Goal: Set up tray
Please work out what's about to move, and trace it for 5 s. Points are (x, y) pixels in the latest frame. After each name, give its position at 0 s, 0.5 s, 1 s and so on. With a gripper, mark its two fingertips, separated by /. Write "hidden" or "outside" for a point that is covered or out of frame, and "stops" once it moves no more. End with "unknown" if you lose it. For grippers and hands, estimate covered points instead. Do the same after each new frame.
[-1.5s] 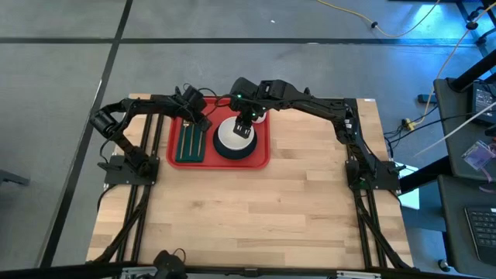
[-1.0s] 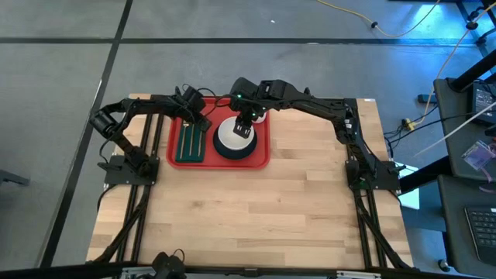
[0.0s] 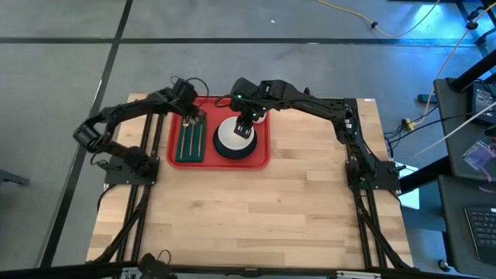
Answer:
robot's left gripper: (197, 112)/(198, 113) (184, 97)/(186, 98) (171, 113)/(172, 115) (175, 120)/(177, 122) (176, 120)/(178, 122) (184, 120)/(185, 122) (188, 123)/(190, 126) stops
robot's right gripper: (237, 124)/(240, 117) (241, 126)/(244, 119) (239, 133)/(241, 125) (290, 152)/(290, 145) (312, 157)/(310, 149) (314, 158)/(313, 150) (309, 156)/(309, 148) (308, 148)/(310, 142) stops

